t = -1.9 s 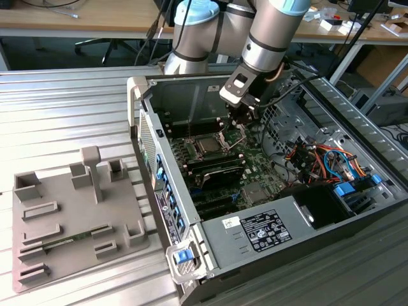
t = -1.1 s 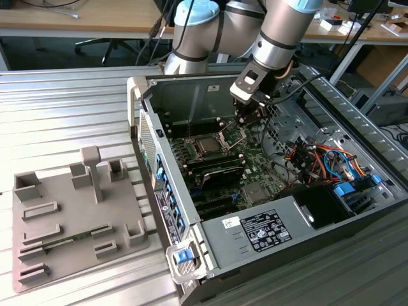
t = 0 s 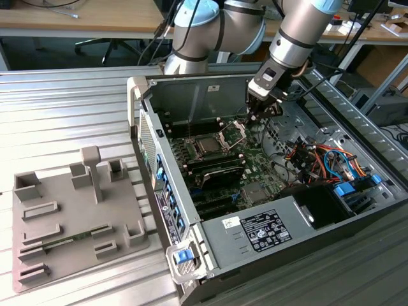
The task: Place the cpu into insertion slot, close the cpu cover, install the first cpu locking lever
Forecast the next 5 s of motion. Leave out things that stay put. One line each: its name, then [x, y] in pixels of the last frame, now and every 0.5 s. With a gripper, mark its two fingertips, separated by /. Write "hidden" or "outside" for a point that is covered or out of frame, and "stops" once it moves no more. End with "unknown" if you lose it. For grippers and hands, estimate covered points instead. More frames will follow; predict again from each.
gripper: [250, 120]/[249, 120] [251, 121]/[251, 120] [250, 123]/[250, 123] [249, 124]/[249, 124] [246, 125]/[246, 124] [246, 124]/[246, 124] [248, 121]/[247, 121] [248, 117]/[248, 117] [241, 116]/[241, 116] [237, 118]/[237, 118] [228, 121]/[228, 120]

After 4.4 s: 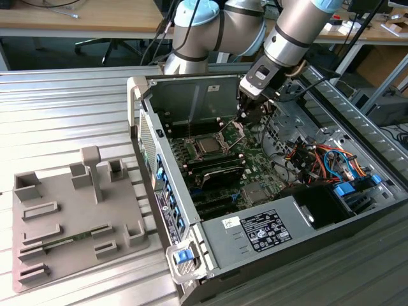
gripper: [239, 118]/[239, 118] [229, 120]/[229, 120] [223, 122]/[223, 121] [223, 122]/[222, 121] [222, 122]/[222, 121] [223, 122]/[223, 121] [228, 121]/[227, 121] [233, 120]/[233, 120] [238, 119]/[237, 119] [243, 118]/[243, 118] [246, 119]/[246, 118]

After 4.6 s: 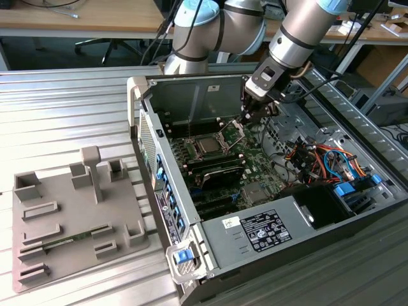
metal CPU socket cover: [231, 134] [230, 134] [230, 134] [229, 133] [229, 133] [228, 133] [227, 133] [225, 133] [220, 135] [216, 137] [212, 141]
gripper: [243, 118]/[243, 118] [247, 119]/[246, 118] [250, 120]/[250, 120] [248, 122]/[248, 122] [243, 123]/[243, 123] [240, 124]/[240, 123] [238, 124]/[238, 124] [236, 124]/[236, 124] [234, 125]/[234, 124] [233, 125]/[233, 125] [231, 126]/[231, 126]

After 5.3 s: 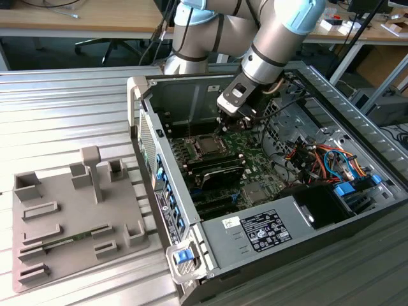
gripper: [224, 130]/[224, 130] [210, 137]/[210, 137] [206, 140]/[206, 140] [205, 142]/[205, 142] [204, 143]/[204, 143] [206, 141]/[206, 141] [213, 140]/[213, 140] [216, 135]/[216, 135] [218, 128]/[218, 128] [220, 124]/[220, 124] [220, 124]/[220, 124]

